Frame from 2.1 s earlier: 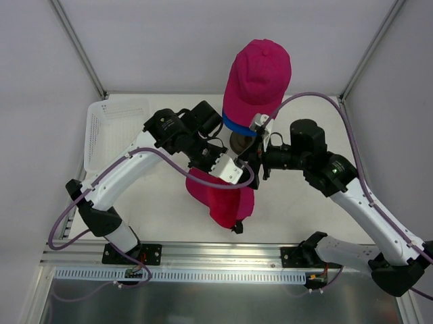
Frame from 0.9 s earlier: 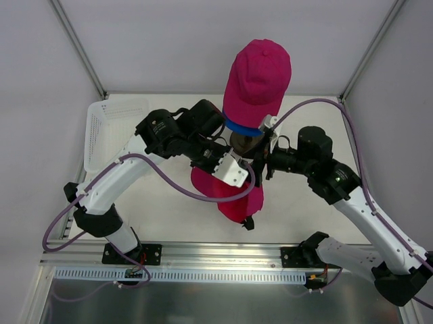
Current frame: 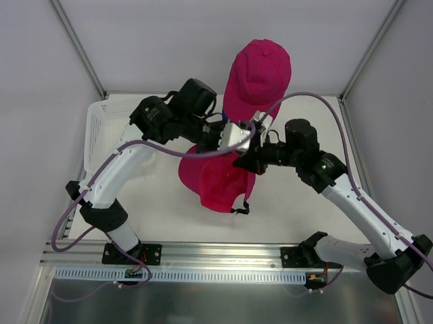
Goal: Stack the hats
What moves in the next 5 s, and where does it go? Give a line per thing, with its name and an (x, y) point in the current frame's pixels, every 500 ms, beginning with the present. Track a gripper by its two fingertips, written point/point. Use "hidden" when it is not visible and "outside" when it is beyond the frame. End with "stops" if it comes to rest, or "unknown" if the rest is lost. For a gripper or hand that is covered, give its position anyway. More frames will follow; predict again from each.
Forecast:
magenta cap with black strap: (218, 179) (229, 137) (219, 121) (210, 122) (218, 140) (223, 137) (232, 99) (196, 89) (175, 90) (177, 96) (232, 16)
robot's left gripper: (227, 148)/(225, 154) (190, 101)/(198, 119) (194, 112)/(200, 119) (194, 113)/(194, 114) (204, 127)/(204, 128) (199, 119)/(208, 143) (171, 123)/(173, 125) (179, 111)/(179, 112) (186, 99)/(186, 100) (178, 89)/(188, 119) (178, 94)/(194, 131)
robot's right gripper: (234, 162)/(234, 162) (250, 130)/(250, 130) (242, 123)/(242, 123) (239, 128)/(250, 115) (234, 130)/(244, 115) (236, 123)/(236, 123) (259, 85)/(259, 85) (211, 77)/(211, 77) (190, 80)/(190, 80) (195, 81)/(195, 81) outside

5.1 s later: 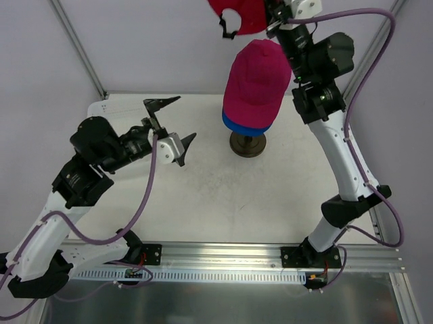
magenta cap with black strap: (240, 4) hidden (273, 19) (274, 19) (278, 14) (270, 37) (271, 44) (267, 56) (265, 61) (263, 65) (259, 67)
robot's left gripper: (181, 97)/(196, 133) (188, 109)/(202, 143) (188, 110)/(202, 143) (190, 111)/(204, 143) (191, 111)/(204, 144) (191, 112)/(205, 144) (198, 114)/(211, 145) (209, 122)/(221, 150) (212, 115)/(228, 139) (213, 112)/(229, 136) (213, 112)/(229, 135)
robot's right gripper: outside outside (291, 15)/(291, 14) (283, 33)/(283, 33) (293, 7)/(293, 7) (282, 40)/(282, 40) (283, 53)/(283, 53) (275, 67)/(275, 67) (270, 79)/(274, 75) (266, 86)/(276, 75) (264, 95)/(264, 95)

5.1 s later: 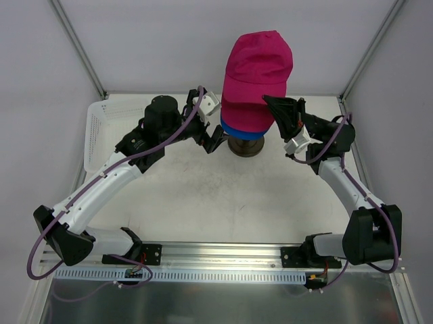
magenta cap with black strap: (258, 68) (257, 72) (257, 75) (258, 79) (258, 79) (258, 79) (258, 76) (256, 72) (256, 72) (254, 72) (249, 71)
magenta cap: (254, 88) (255, 86) (256, 86) (256, 86) (256, 86) (257, 86) (256, 82) (254, 78) (254, 78) (253, 79) (248, 78)
blue cap: (252, 97) (253, 96) (254, 96) (254, 95) (254, 95) (255, 95) (254, 91) (252, 86) (252, 86) (251, 87) (246, 86)
robot's left gripper: (213, 112)/(229, 135) (209, 111)/(227, 132) (204, 110)/(222, 128) (204, 112)/(222, 129) (206, 116)/(224, 132) (217, 132)/(233, 145) (215, 123)/(234, 131) (196, 97)/(216, 100) (190, 111)/(208, 114) (196, 127)/(211, 132) (210, 134)/(226, 141)
robot's right gripper: (262, 98)/(262, 98) (259, 104)/(259, 104) (258, 114)/(258, 113) (257, 116)/(257, 115) (251, 136)/(256, 122) (257, 134)/(270, 111) (288, 107)/(314, 89) (300, 102)/(320, 95) (286, 86)/(296, 87) (268, 86)/(276, 90) (260, 93)/(268, 96)

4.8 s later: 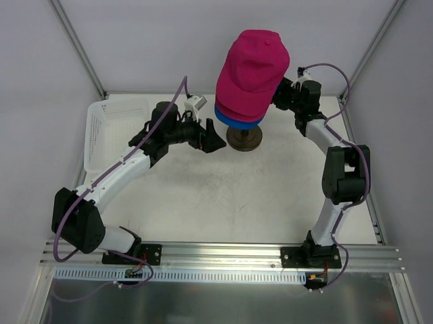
magenta cap with black strap: (252, 72) (245, 70) (243, 73) (241, 75) (238, 76) stops
magenta cap: (251, 79) (244, 77) (242, 79) (240, 81) (237, 81) stops
blue cap: (249, 87) (243, 86) (240, 87) (238, 88) (235, 88) stops
mannequin head stand with dark round base: (250, 102) (243, 101) (242, 102) (242, 104) (240, 106) stops
robot's left gripper: (211, 135)/(225, 142) (209, 122)/(227, 129) (192, 110)/(210, 114) (178, 104)/(197, 110) (179, 109)/(198, 115) (180, 109)/(199, 113) (181, 106)/(198, 110) (180, 104)/(197, 110) stops
robot's right gripper: (260, 93)/(269, 96) (256, 96)/(265, 100) (263, 98)/(271, 102) (250, 114)/(262, 111) (227, 119)/(238, 116) (213, 126)/(227, 119) (295, 49)/(312, 42) (280, 58)/(288, 57) (280, 49)/(289, 46) (272, 55)/(281, 51) (272, 58)/(274, 58)

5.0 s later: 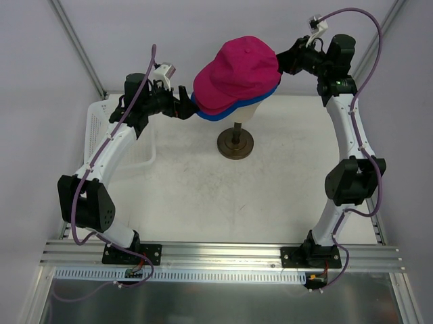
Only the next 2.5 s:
robot's left gripper: (181, 102)/(198, 107) (181, 104)/(198, 109) (177, 122)/(194, 129) (161, 144)/(182, 149) (137, 147)/(162, 150) (116, 145)/(144, 145)
robot's right gripper: (272, 58)/(274, 58) (270, 60)/(280, 55) (275, 53)/(292, 47) (326, 39)/(351, 35) (306, 145)/(330, 141) (298, 155)/(321, 150)

